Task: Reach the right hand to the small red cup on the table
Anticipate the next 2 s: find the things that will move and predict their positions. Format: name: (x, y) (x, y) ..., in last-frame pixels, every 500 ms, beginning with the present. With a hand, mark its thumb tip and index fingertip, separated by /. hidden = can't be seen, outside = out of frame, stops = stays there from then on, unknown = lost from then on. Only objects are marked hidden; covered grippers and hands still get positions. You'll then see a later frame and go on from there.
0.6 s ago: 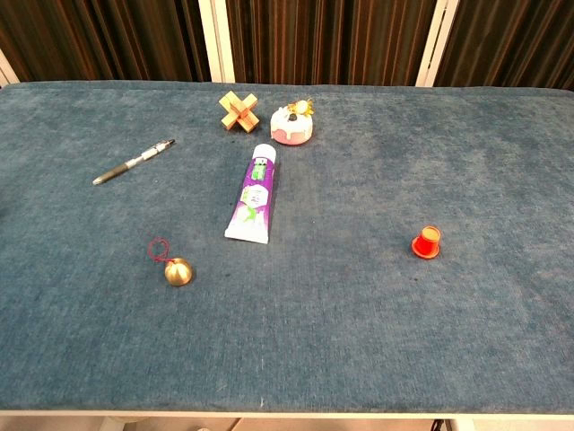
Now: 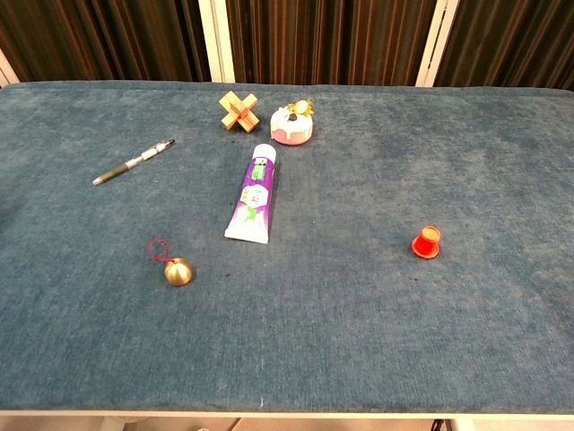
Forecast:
small red cup: (427, 242) (427, 242) (427, 242) (427, 242) (431, 219)
five-fingered robot hand: outside (572, 215)/(542, 170) (444, 256)/(416, 215) (430, 267)/(414, 238) (430, 237)/(420, 214)

